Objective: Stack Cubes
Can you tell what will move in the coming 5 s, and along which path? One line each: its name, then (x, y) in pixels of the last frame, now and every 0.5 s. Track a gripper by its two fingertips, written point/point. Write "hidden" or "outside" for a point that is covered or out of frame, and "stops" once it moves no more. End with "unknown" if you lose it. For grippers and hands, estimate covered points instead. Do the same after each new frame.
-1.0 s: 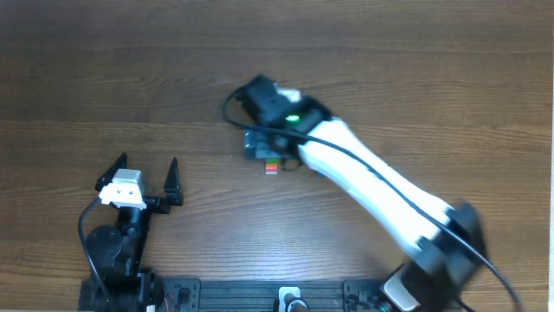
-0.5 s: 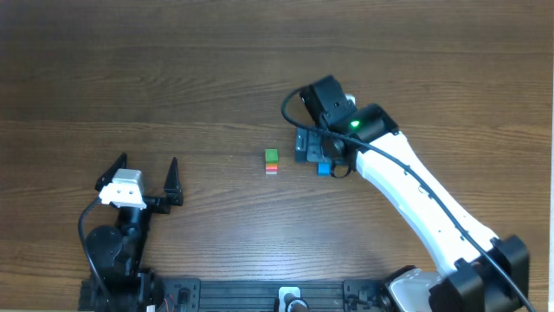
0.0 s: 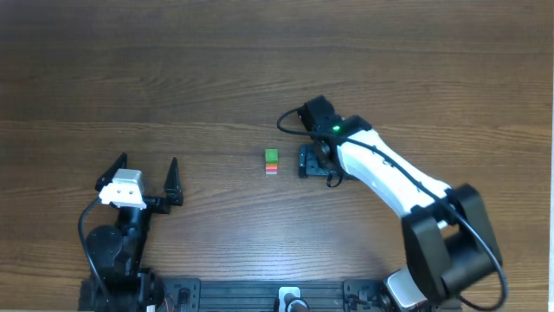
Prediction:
right gripper: (303, 172)/(345, 172) (309, 170)/(339, 170) (313, 169)/(335, 169) (313, 167)/(327, 167) (291, 160)/(306, 160) (269, 152)/(285, 152) (263, 153)/(279, 153) stops

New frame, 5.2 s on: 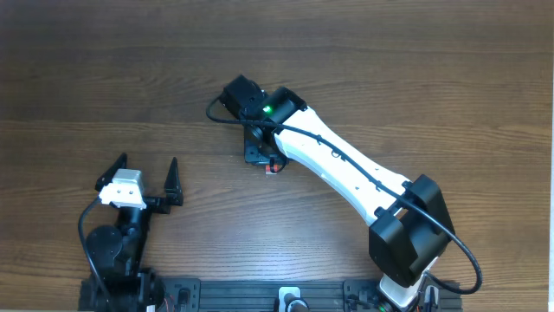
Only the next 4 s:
right gripper: (263, 153)/(279, 153) (262, 153)/(280, 153) (236, 146)/(287, 146) (304, 145)/(354, 143) (371, 144)/(420, 140) (372, 155)/(421, 154) (373, 165)/(422, 165) stops

